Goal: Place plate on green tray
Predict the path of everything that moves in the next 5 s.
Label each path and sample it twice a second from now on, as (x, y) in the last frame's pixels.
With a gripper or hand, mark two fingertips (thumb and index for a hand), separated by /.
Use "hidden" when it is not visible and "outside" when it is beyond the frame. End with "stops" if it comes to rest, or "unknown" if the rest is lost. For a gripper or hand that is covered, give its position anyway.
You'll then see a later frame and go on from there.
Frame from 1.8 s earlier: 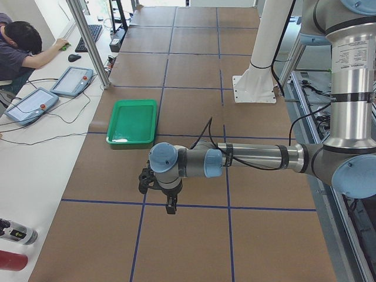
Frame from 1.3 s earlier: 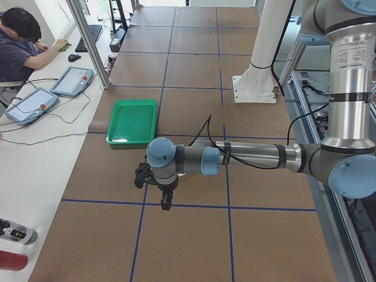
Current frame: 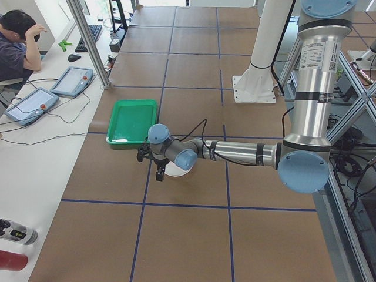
white plate with yellow utensil: (176, 161) (176, 161) (176, 161) (176, 161) (176, 160) (175, 159) (177, 151) (178, 143) (166, 134) (148, 124) (135, 119)
human hand on the right: (40, 31)/(47, 31) (37, 34)/(45, 34) (35, 37)/(42, 38) stops
robot's left gripper: (161, 178)/(165, 163) (163, 185)/(168, 170) (164, 185)/(168, 170) (164, 183)/(168, 170) (166, 182)/(170, 170) (169, 175)/(170, 173) (174, 167)/(174, 167) (175, 160)/(175, 160) (162, 144)/(162, 144) (144, 133)/(144, 133) (137, 130)/(137, 130)

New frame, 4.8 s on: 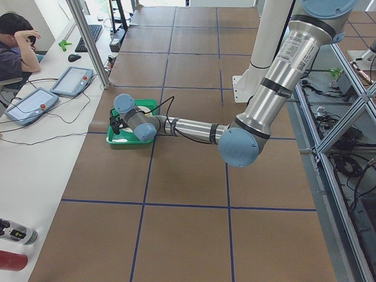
robot's left gripper: (140, 132)/(140, 131) (136, 130)/(136, 129) (139, 129)/(138, 129) (142, 133)/(138, 125) (143, 130)/(136, 116) (142, 118)/(140, 103) (134, 118)/(138, 103) (129, 137)/(138, 123) (144, 171)/(151, 154) (167, 201)/(172, 181) (170, 205)/(174, 184)

